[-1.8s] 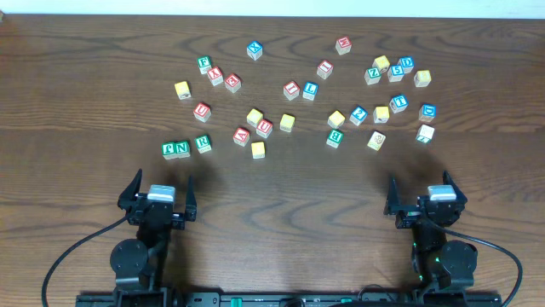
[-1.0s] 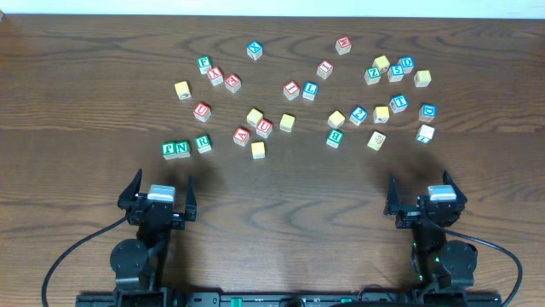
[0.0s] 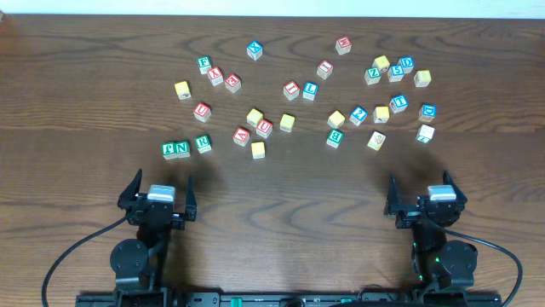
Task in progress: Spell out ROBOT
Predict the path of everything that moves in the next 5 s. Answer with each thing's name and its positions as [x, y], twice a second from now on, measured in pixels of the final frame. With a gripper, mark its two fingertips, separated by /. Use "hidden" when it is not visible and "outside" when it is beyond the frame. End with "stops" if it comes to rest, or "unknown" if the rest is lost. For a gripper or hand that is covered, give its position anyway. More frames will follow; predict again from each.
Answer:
robot's left gripper: [143, 171]/[189, 177] [143, 171]/[188, 175] [132, 122]/[181, 127] [152, 101]/[195, 104] [159, 119]/[198, 106] [165, 121]/[205, 105] [173, 126]/[210, 112] [188, 132]/[224, 121] [192, 132]/[228, 121] [193, 143]/[225, 133] [197, 143]/[223, 135]

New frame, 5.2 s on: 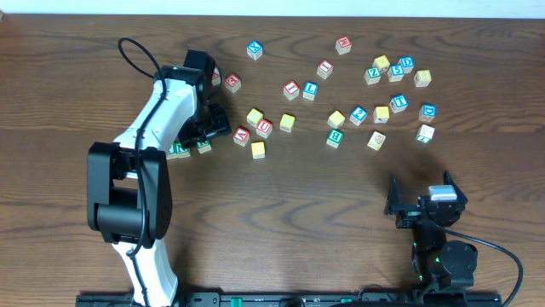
robot's left gripper: [196, 143]/[222, 135] [192, 143]/[218, 134] [193, 152]/[218, 144] [194, 144]/[218, 136] [193, 153]/[216, 145] [197, 148]/[213, 143] [200, 146]/[210, 143] [201, 142]/[212, 139] [218, 155]/[228, 155] [237, 150]/[246, 151] [233, 172]/[243, 172]

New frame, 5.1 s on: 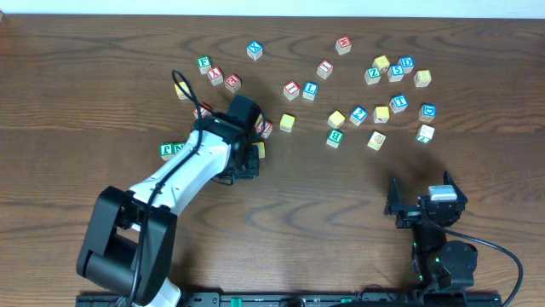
robot's left gripper: [236, 171]/[246, 171] [236, 180]/[246, 180] [237, 177]/[246, 177] [236, 181]/[245, 181] [236, 181]/[245, 181] [231, 181]/[249, 181] [229, 177]/[253, 177] [235, 136]/[266, 138] [238, 123]/[269, 123] [238, 137]/[267, 133] [241, 146]/[270, 141]

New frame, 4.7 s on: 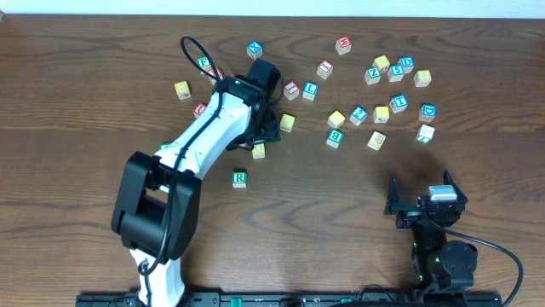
robot's left gripper: [239, 141]/[268, 136] [242, 146]/[270, 141] [245, 150]/[272, 145] [249, 150]/[277, 146] [250, 149]/[276, 146] [250, 149]/[276, 146] [250, 149]/[276, 146] [253, 149]/[272, 146] [250, 153]/[269, 151] [253, 152]/[265, 150] [252, 154]/[263, 153]

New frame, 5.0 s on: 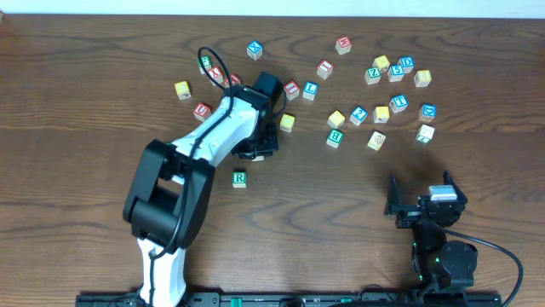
robot's left gripper: [252, 154]/[263, 153] [253, 153]/[263, 153] [279, 169]/[288, 171] [271, 167]/[281, 168] [262, 180]/[272, 180] [253, 181]/[263, 180] [252, 184]/[262, 183] [253, 184]/[263, 183] [252, 187]/[261, 186] [250, 181]/[259, 181] [250, 182]/[259, 181]

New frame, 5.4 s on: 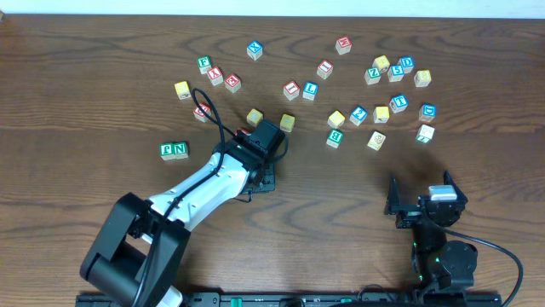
robot's left gripper: [250, 182]/[260, 182] [250, 184]/[260, 183] [246, 186]/[263, 185] [245, 171]/[267, 170] [247, 144]/[279, 147] [272, 126]/[302, 137] [285, 123]/[313, 137] [300, 138]/[325, 153] [320, 133]/[344, 148] [322, 136]/[344, 150] [326, 132]/[348, 146]

